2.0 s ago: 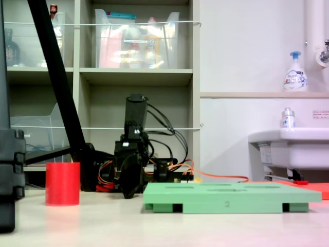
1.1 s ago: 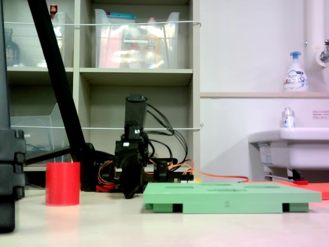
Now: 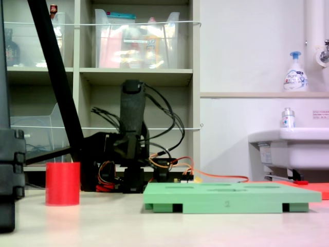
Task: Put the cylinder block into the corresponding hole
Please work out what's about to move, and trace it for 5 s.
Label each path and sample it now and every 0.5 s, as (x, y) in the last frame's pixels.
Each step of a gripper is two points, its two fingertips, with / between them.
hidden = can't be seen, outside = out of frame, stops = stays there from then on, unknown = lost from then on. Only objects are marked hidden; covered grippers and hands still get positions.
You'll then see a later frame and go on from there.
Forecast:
red cylinder block: (63, 184) (63, 184) (66, 184) (64, 185) (55, 186) (52, 186) (50, 186) (41, 185) (32, 189) stops
black robot gripper: (115, 149)/(77, 151) (100, 182)/(66, 178) (89, 184)/(59, 179) (80, 181)/(53, 177) (73, 170)/(46, 172) (65, 165)/(40, 170) (58, 165)/(36, 171) (54, 173)/(33, 177) (50, 178)/(30, 180) (46, 177)/(19, 177) (40, 183)/(19, 184)

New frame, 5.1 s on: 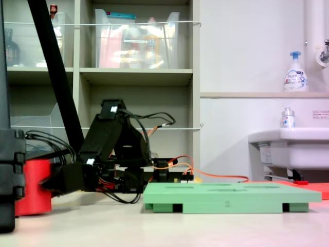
red cylinder block: (31, 187) (68, 161) (140, 138) (208, 140) (203, 160) (212, 164) (216, 165) (213, 164) (215, 169) (218, 177) (217, 178)
black robot gripper: (39, 184)/(19, 185) (80, 159)/(52, 161) (158, 137)/(123, 138) (228, 141)/(194, 139) (222, 161)/(191, 157) (230, 166)/(203, 164) (233, 166)/(206, 165) (229, 166)/(204, 164) (230, 170)/(206, 169) (230, 179)/(207, 178) (225, 168)/(207, 167)

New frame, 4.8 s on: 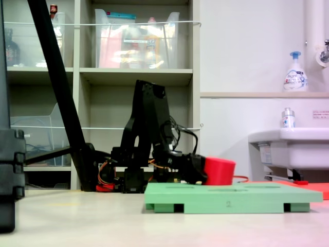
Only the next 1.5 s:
black robot gripper: (230, 179)/(207, 178) (215, 146)/(207, 146) (165, 119)/(161, 119) (136, 163)/(132, 163)

